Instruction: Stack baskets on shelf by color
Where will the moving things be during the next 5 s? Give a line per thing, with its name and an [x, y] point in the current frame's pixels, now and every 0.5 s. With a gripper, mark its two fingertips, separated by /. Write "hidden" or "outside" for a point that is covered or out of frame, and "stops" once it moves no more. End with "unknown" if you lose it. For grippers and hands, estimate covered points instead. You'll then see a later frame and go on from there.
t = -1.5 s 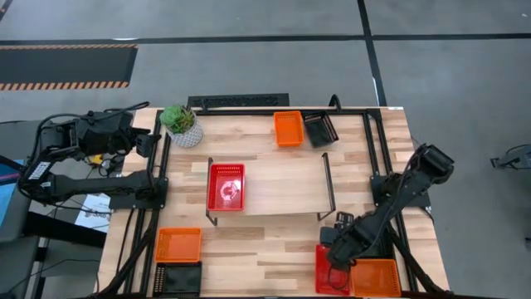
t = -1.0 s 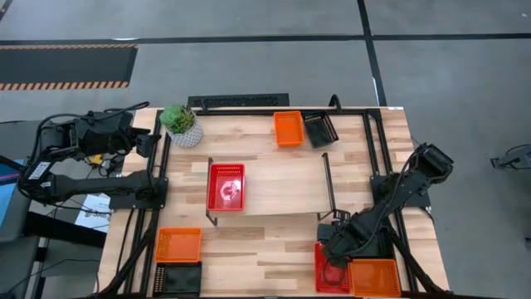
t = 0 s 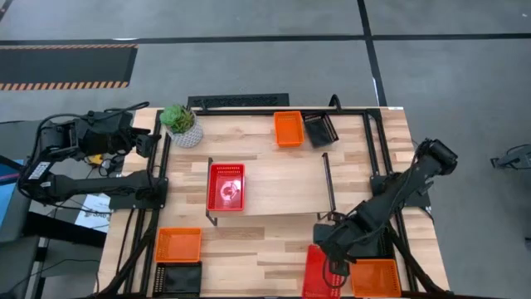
red plastic basket: [324, 273] [278, 224] [231, 174] [234, 177] [237, 181] [237, 186] [237, 183] [234, 182] [230, 185] stops
robot's right gripper: [325, 252]/[325, 252] [276, 191]/[276, 190] [239, 154]/[239, 154] [236, 157]/[236, 157] [237, 161]/[237, 159] [236, 166]/[235, 165] [235, 163]/[235, 161] [235, 161]/[234, 159] [235, 162]/[234, 157] [232, 158]/[231, 150] [270, 141]/[272, 134]

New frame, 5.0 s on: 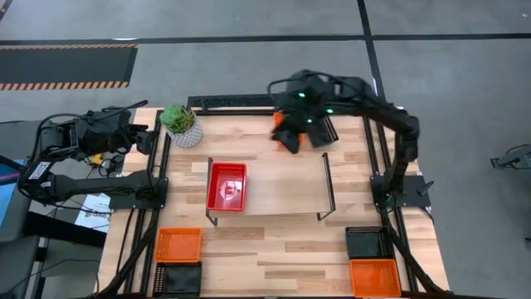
black plastic basket: [369, 243] [369, 243] [369, 243] [369, 243] [369, 243] [369, 243] [369, 243] [366, 242] [338, 214] [310, 187] [286, 168]
robot's right gripper: [270, 141]/[272, 134] [305, 180]/[311, 174] [345, 229]/[355, 226] [340, 246]/[353, 245] [342, 246]/[354, 245] [345, 245]/[354, 243] [348, 245]/[349, 245] [347, 243]/[347, 243] [343, 246]/[343, 246] [324, 241]/[324, 241] [295, 181]/[295, 181]

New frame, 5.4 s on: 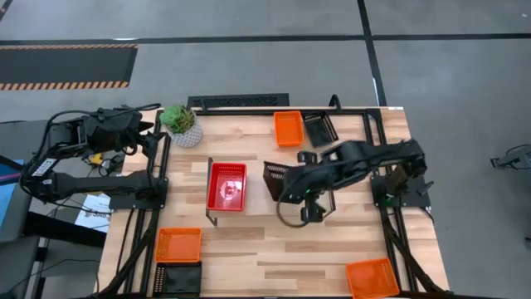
robot's right gripper: [294, 194]/[294, 194] [287, 193]/[287, 193] [284, 197]/[284, 196] [280, 204]/[279, 199] [289, 197]/[290, 192] [290, 198]/[292, 194] [301, 184]/[303, 180] [312, 195]/[314, 192] [300, 202]/[301, 199] [292, 206]/[294, 202] [294, 204]/[296, 201]

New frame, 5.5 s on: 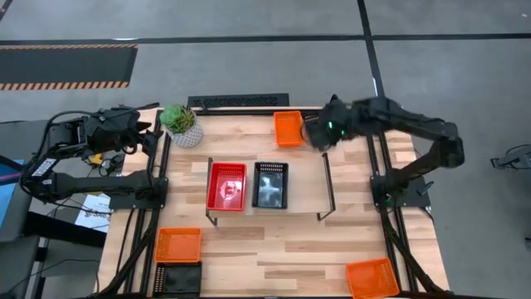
black plastic basket: [320, 130] [320, 130] [320, 130] [320, 130] [327, 108] [308, 124] [285, 151] [278, 175] [273, 186] stops
robot's right gripper: [325, 135]/[332, 131] [329, 124]/[340, 120] [324, 132]/[334, 127] [330, 132]/[331, 131] [341, 111]/[341, 111] [322, 126]/[322, 126] [295, 166]/[295, 166] [289, 188]/[289, 188] [287, 193]/[287, 193] stops

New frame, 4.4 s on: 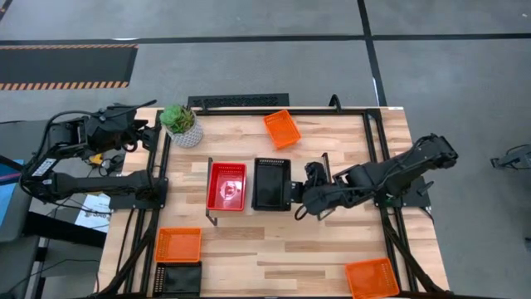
robot's left gripper: [148, 122]/[160, 127] [148, 122]/[160, 127] [148, 122]/[160, 127] [148, 122]/[160, 127] [148, 122]/[160, 127] [148, 122]/[160, 127] [149, 123]/[161, 128] [161, 146]/[169, 152] [171, 164]/[176, 171] [200, 175]/[197, 180] [190, 254]/[190, 254]
robot's right gripper: [285, 192]/[286, 192] [285, 193]/[286, 193] [284, 190]/[287, 190] [283, 192]/[286, 191] [282, 191]/[284, 191] [280, 192]/[287, 191] [290, 188]/[299, 188] [297, 226]/[306, 224] [305, 260]/[314, 256] [315, 267]/[322, 261] [318, 265]/[324, 259]

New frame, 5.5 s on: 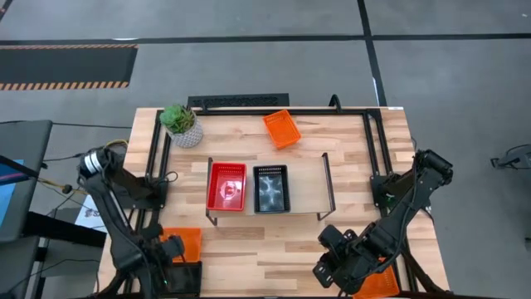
black plastic basket: [178, 280] [178, 280] [179, 280] [217, 272] [241, 268] stops
orange plastic basket: [178, 245] [178, 245] [178, 245] [179, 243] [179, 243] [179, 243] [180, 244] [187, 251] [188, 252] [192, 255] [195, 257]
robot's left gripper: [168, 257]/[168, 257] [174, 277]/[174, 277] [198, 275]/[198, 275] [240, 260]/[240, 260] [243, 253]/[243, 253] [201, 253]/[201, 253] [191, 252]/[191, 252] [228, 261]/[228, 261] [204, 248]/[204, 248] [208, 253]/[208, 253] [233, 262]/[233, 262]

